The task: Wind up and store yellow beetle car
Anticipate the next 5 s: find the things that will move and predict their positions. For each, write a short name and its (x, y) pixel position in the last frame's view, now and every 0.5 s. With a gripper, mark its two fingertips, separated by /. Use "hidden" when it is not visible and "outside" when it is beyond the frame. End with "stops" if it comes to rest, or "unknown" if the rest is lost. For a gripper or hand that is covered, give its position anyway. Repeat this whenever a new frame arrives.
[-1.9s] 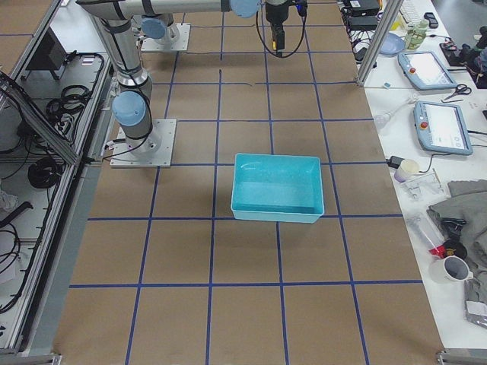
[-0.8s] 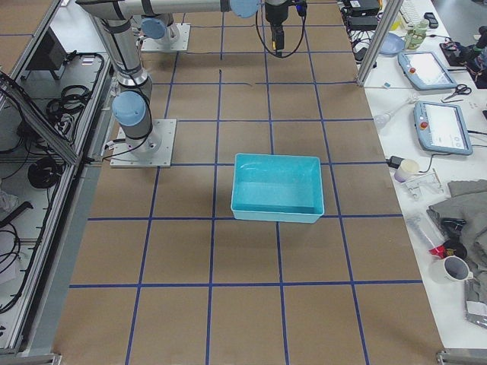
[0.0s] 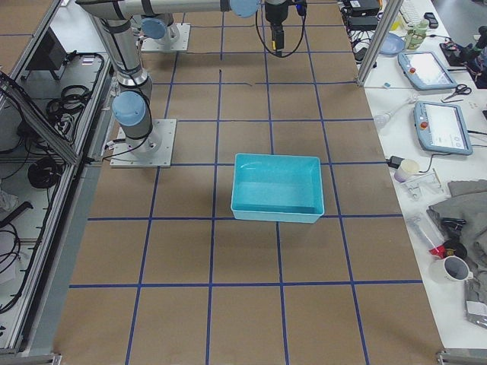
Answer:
robot's left gripper: outside outside outside outside outside/(259, 2) (281, 13)/(266, 16) (287, 26)/(271, 26) (286, 34)/(271, 34) (286, 36)/(271, 36) (283, 39)/(269, 40) (282, 41)/(271, 42)

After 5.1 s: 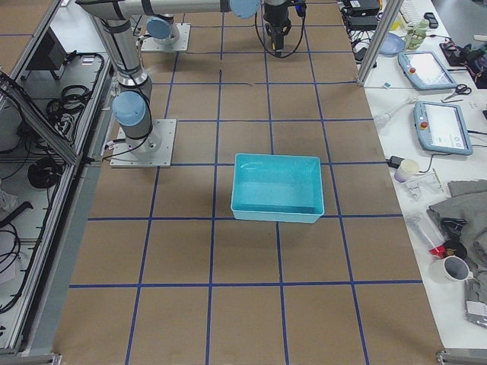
yellow beetle toy car: (277, 45) hidden hidden hidden hidden hidden (292, 116) (295, 126) (299, 141) (302, 154) (302, 154)
robot's left gripper: (282, 42)/(272, 42) (281, 41)/(274, 42) (281, 36)/(274, 36) (280, 30)/(273, 30) (281, 27)/(271, 27) (282, 25)/(271, 26) (285, 23)/(273, 25) (284, 14)/(272, 17) (273, 2)/(263, 7) outside outside

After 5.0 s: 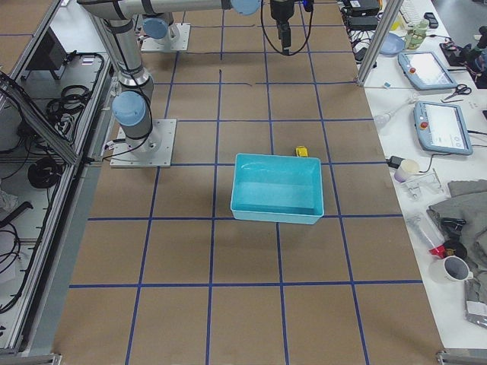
yellow beetle toy car: (302, 154) (302, 154) (302, 154) (302, 154) (302, 154) (302, 154) (302, 154) (302, 154) (302, 154) (302, 152) (299, 145)
robot's right gripper: (282, 41)/(286, 55) (279, 64)/(286, 78) (269, 85)/(277, 100) (268, 98)/(282, 111) (273, 114)/(292, 120) (285, 131)/(306, 130) (291, 145)/(312, 143) (291, 151)/(310, 150) (292, 154)/(308, 153) (297, 148)/(307, 147) (298, 130)/(309, 129)

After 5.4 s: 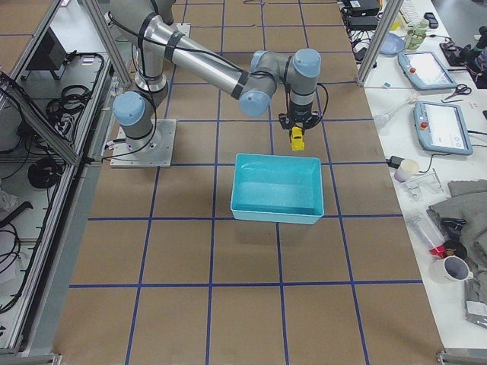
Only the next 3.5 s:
yellow beetle toy car: (297, 139) (285, 163) (274, 187) (271, 193) stops
robot's right gripper: (291, 134)/(302, 134) (280, 162)/(292, 162) (269, 184)/(280, 184) (259, 185)/(278, 187) (264, 158)/(288, 161) (257, 98)/(279, 106) (253, 55)/(267, 67) (259, 41)/(264, 55)

